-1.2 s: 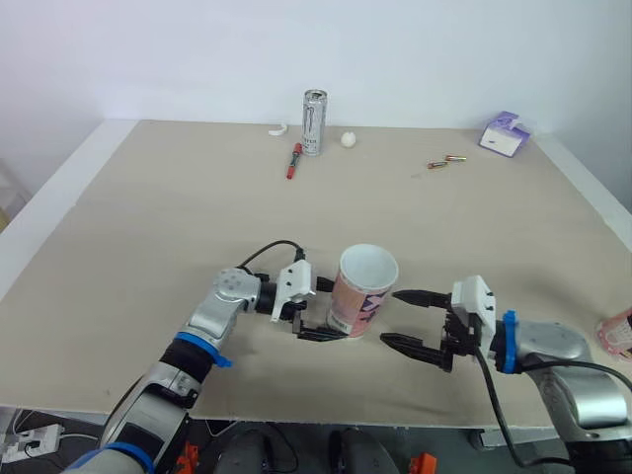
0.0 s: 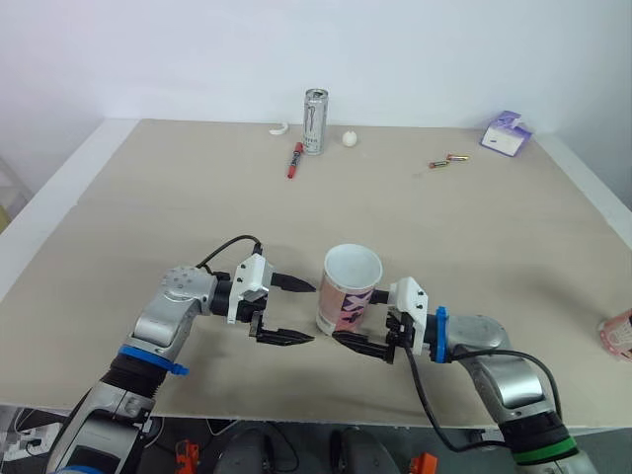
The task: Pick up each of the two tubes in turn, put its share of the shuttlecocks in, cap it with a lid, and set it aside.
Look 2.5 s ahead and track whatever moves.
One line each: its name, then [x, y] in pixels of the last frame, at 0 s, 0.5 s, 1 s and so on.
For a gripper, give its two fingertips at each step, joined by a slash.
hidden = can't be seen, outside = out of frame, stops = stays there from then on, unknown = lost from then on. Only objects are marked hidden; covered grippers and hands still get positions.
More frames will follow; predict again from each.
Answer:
pink shuttlecock tube with white lid: [347, 290] [343, 286] [340, 285] [505, 256] [581, 261] [585, 274]
left gripper: [317, 289]/[315, 339] [316, 290]/[315, 340] [314, 287]/[315, 337] [315, 284]/[318, 331] [319, 281]/[322, 328] [321, 281]/[324, 328]
right gripper: [343, 291]/[332, 334] [330, 286]/[314, 326] [327, 289]/[310, 322] [486, 260]/[450, 273] [562, 262]/[519, 266] [575, 287]/[525, 291]

